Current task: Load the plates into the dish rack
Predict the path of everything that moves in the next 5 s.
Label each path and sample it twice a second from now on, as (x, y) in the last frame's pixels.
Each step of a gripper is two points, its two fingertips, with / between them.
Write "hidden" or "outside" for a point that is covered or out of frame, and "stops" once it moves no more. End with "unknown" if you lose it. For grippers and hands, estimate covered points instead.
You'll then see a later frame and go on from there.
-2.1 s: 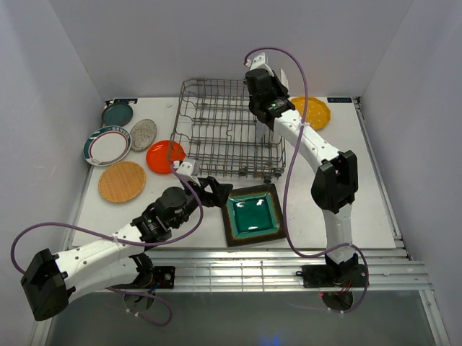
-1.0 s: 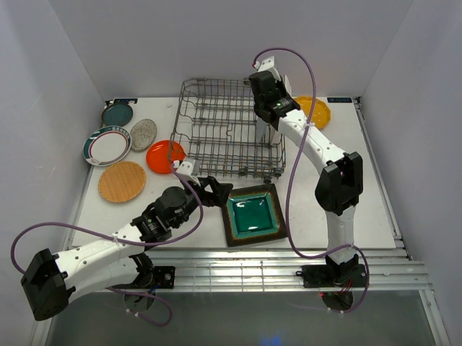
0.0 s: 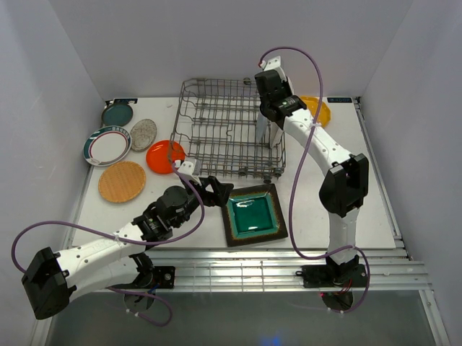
right gripper: (280, 94)/(295, 96) (279, 90)/(298, 92) (284, 91)/(306, 94) (300, 99)/(322, 105) (315, 109)/(331, 118) (313, 112)/(325, 121) (307, 119)/(319, 126) (307, 123)/(316, 131) (303, 123)/(313, 132) (309, 125)/(318, 134) (310, 125)/(319, 134)

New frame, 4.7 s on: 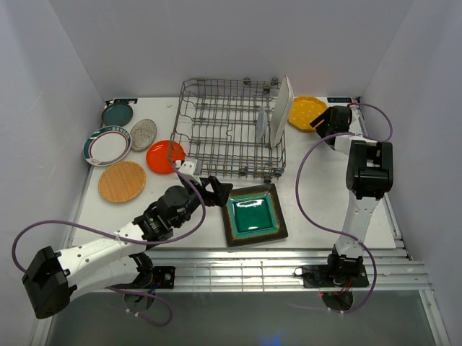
yellow polka-dot plate: (309, 113) (309, 113) (309, 113) (309, 113) (307, 115) (305, 118) (306, 120) (306, 120) (306, 120) (306, 120) (308, 124)
right gripper: (310, 125)/(319, 134) (311, 125)/(319, 134) (312, 125)/(319, 134) (313, 127)/(319, 133) (315, 128)/(321, 134) (317, 130)/(322, 136) (318, 132)/(323, 138) (317, 130)/(323, 138) (317, 129)/(323, 137) (318, 129)/(323, 136) (322, 131)/(326, 136)

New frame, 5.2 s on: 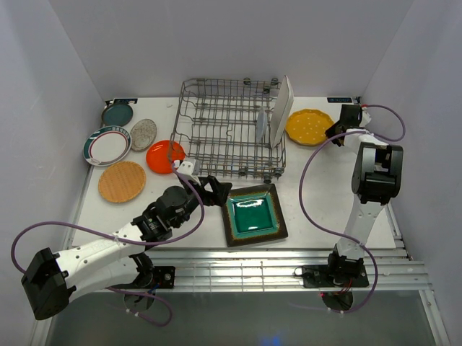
yellow polka-dot plate: (310, 127) (314, 127) (320, 125) (328, 119) (336, 114) (338, 108) (320, 107) (313, 110) (292, 112) (271, 115) (258, 111)
right gripper: (325, 132)/(328, 137) (329, 132)/(332, 137) (334, 130)/(337, 136) (341, 128)/(345, 133) (350, 127)/(353, 133) (353, 126)/(357, 132) (340, 122)/(344, 128) (334, 125)/(339, 130) (310, 124)/(315, 128) (286, 124)/(291, 127) (268, 114)/(273, 116)

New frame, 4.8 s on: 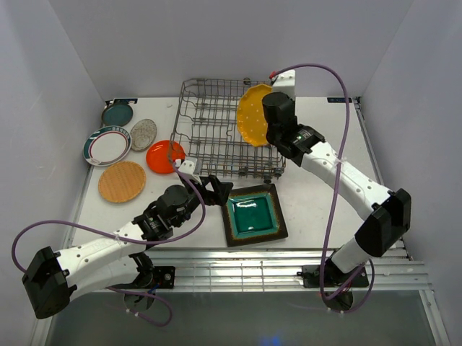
yellow polka-dot plate: (257, 115) (260, 102) (257, 96) (256, 98) (257, 104) (258, 109) (257, 110) (257, 111) (256, 111) stops
right gripper: (269, 121)/(274, 124) (266, 100)/(271, 99) (262, 89)/(267, 87) (258, 89)/(263, 87) (258, 95)/(263, 93) (258, 99)/(263, 97) (257, 101)/(263, 98) (257, 101)/(262, 99) (256, 103)/(262, 101) (253, 105)/(259, 103) (252, 107)/(257, 105)

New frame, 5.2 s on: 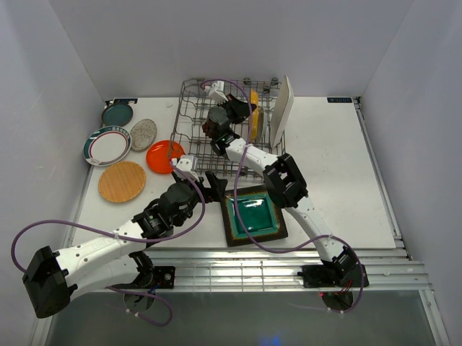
left gripper: (227, 180)/(221, 201) (227, 180)/(221, 201) (227, 180)/(221, 201) (227, 180)/(221, 201) (227, 180)/(221, 201) (222, 179)/(215, 201) (212, 176)/(205, 201) stops
right gripper: (251, 107)/(257, 106) (251, 110)/(256, 109) (249, 111)/(255, 109) (247, 110)/(256, 108) (244, 108)/(257, 107) (243, 102)/(260, 103) (245, 92)/(263, 95) (245, 83)/(260, 84) (250, 92)/(263, 90) (274, 132)/(288, 137) (283, 162)/(298, 170)

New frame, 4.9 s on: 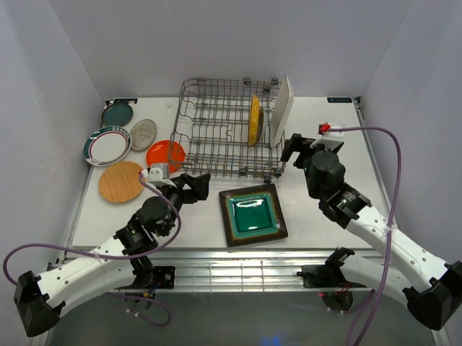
green square plate with brown rim: (253, 215) (253, 215) (253, 215) (253, 215) (253, 215) (253, 215) (253, 215) (254, 215) (255, 215) (252, 223) (248, 231)
left gripper: (210, 174)/(206, 199) (213, 177)/(210, 200) (217, 180)/(212, 202) (220, 200)/(212, 217) (223, 219)/(212, 232) (232, 217)/(220, 227) (238, 215)/(222, 225) (236, 217)/(224, 224) (234, 219)/(225, 224) (231, 224)/(223, 229) (227, 229)/(219, 234)
right gripper: (283, 160)/(298, 167) (282, 169)/(298, 176) (280, 170)/(296, 177) (280, 170)/(297, 177) (280, 171)/(297, 177) (280, 171)/(297, 177) (280, 171)/(297, 177) (280, 171)/(297, 177) (280, 171)/(297, 177) (279, 170)/(295, 176) (276, 169)/(293, 174)

